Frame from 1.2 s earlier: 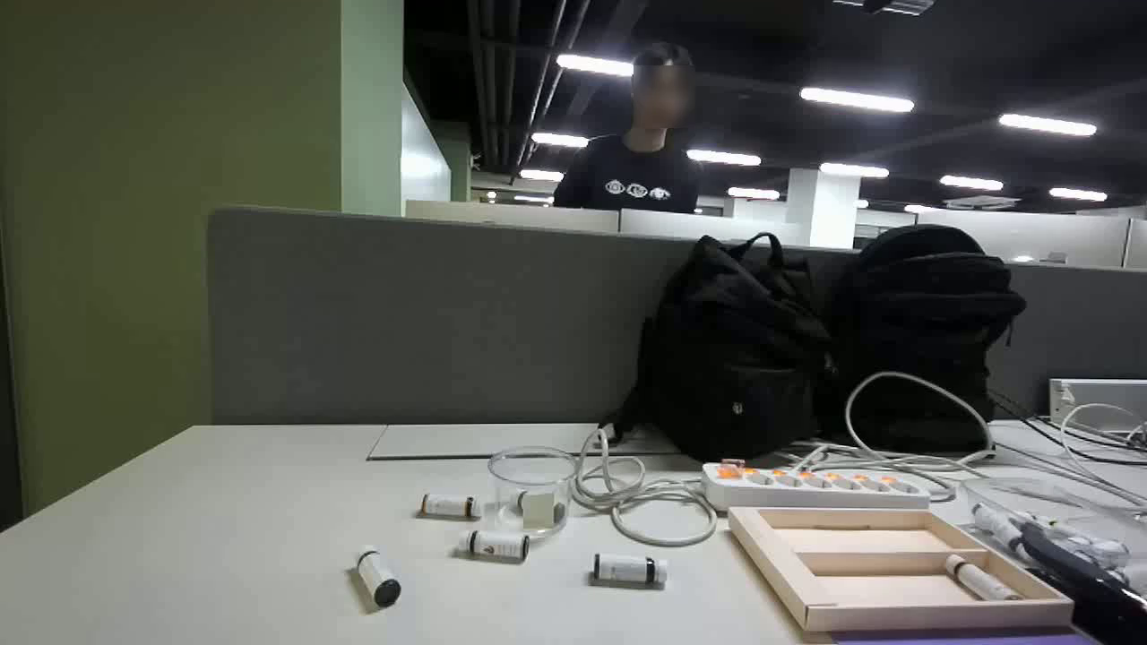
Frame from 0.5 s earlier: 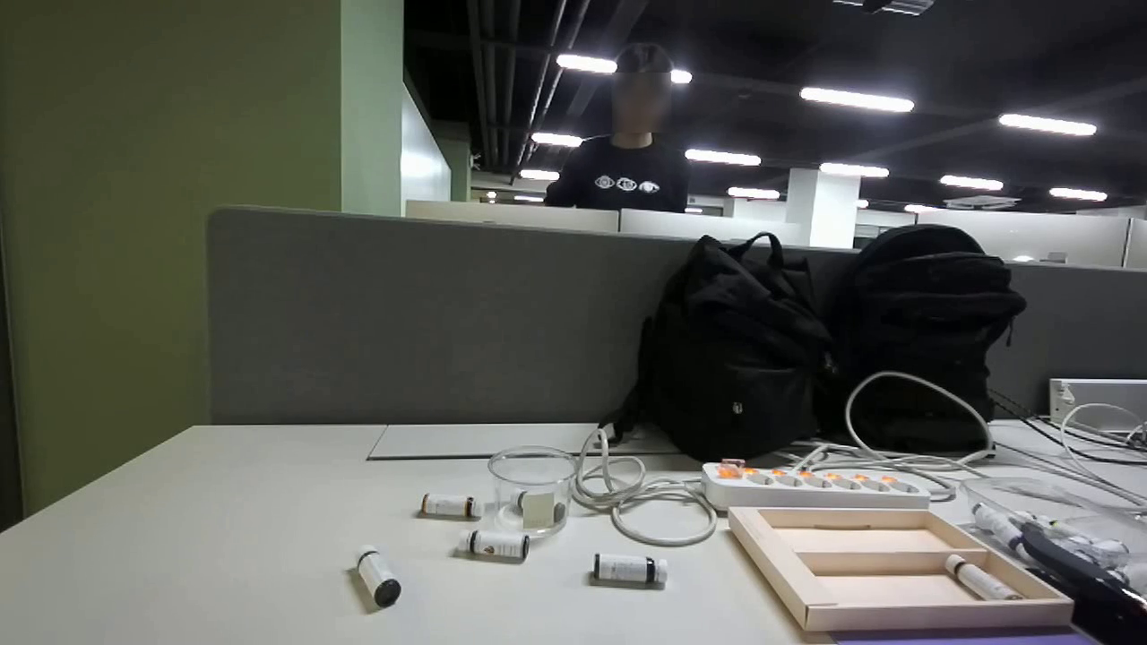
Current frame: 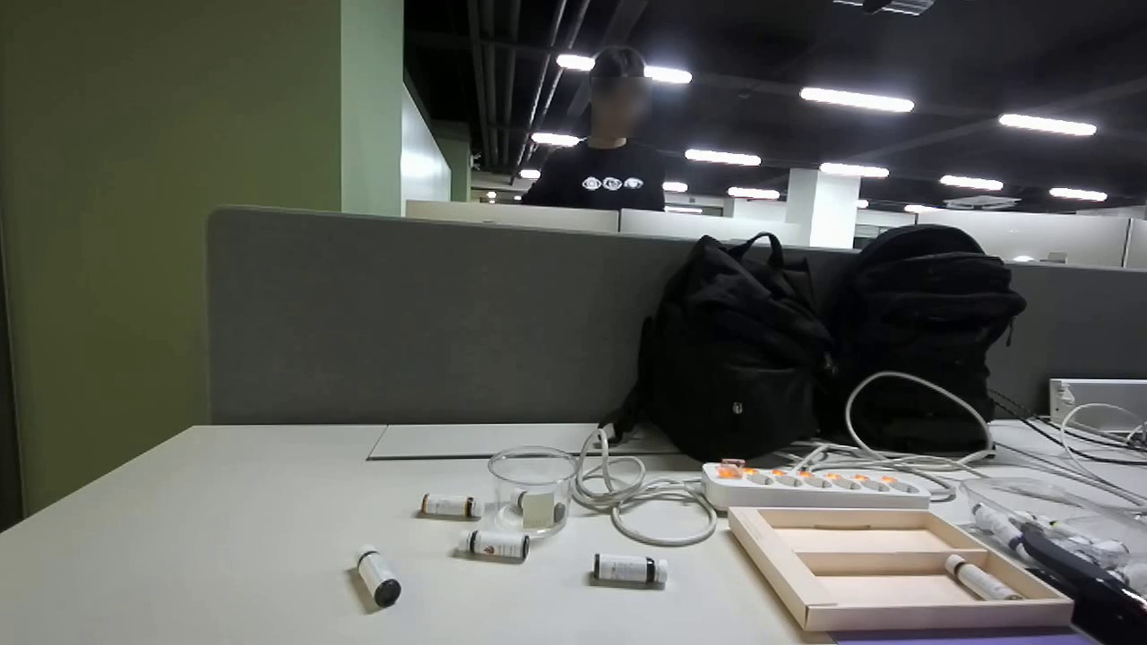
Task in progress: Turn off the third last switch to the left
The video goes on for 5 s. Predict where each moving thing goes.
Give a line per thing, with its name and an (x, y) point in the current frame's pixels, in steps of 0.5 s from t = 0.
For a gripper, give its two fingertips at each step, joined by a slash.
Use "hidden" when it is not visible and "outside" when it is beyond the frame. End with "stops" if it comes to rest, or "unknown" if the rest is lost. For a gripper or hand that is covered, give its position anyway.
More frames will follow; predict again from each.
gripper: (867, 3)/outside (867, 3)/outside (861, 12)/outside (817, 197)/(725, 185) (828, 294)/(761, 305) (821, 300)/(756, 311) (815, 305)/(756, 312) (784, 372)/(759, 370) (753, 425)/(753, 425) (785, 446)/(785, 446) (791, 468)/(790, 468)

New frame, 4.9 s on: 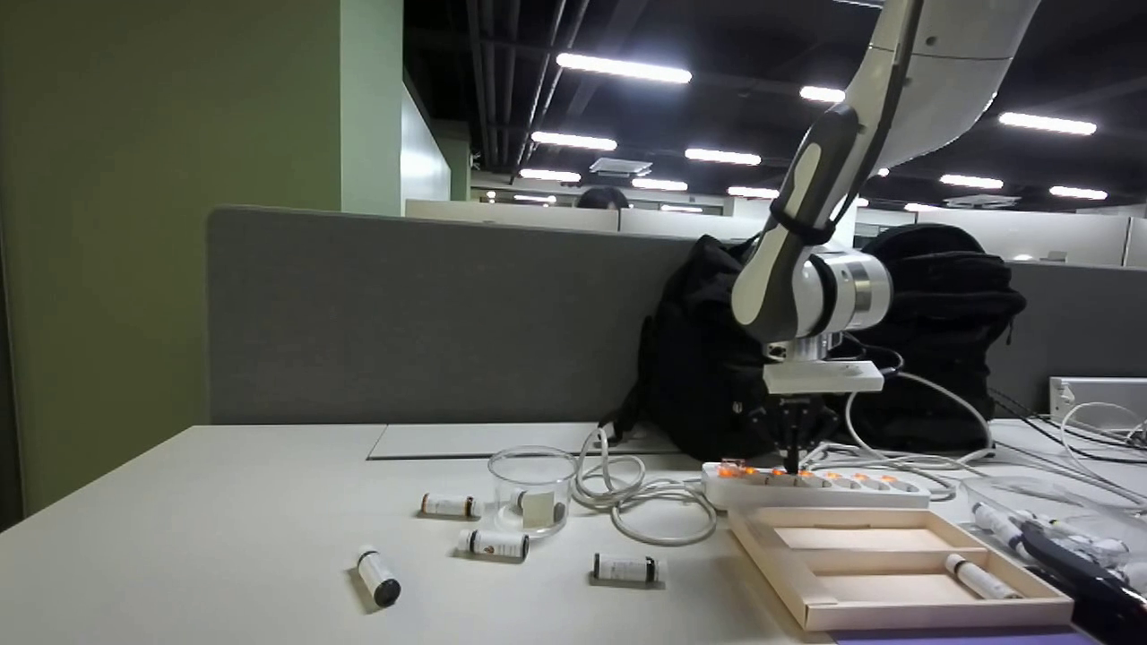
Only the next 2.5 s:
gripper: (792, 468)/(791, 469) (781, 462)/(781, 462) (777, 466)/(777, 466) (775, 469)/(774, 469) (755, 400)/(751, 400) (800, 313)/(765, 315)

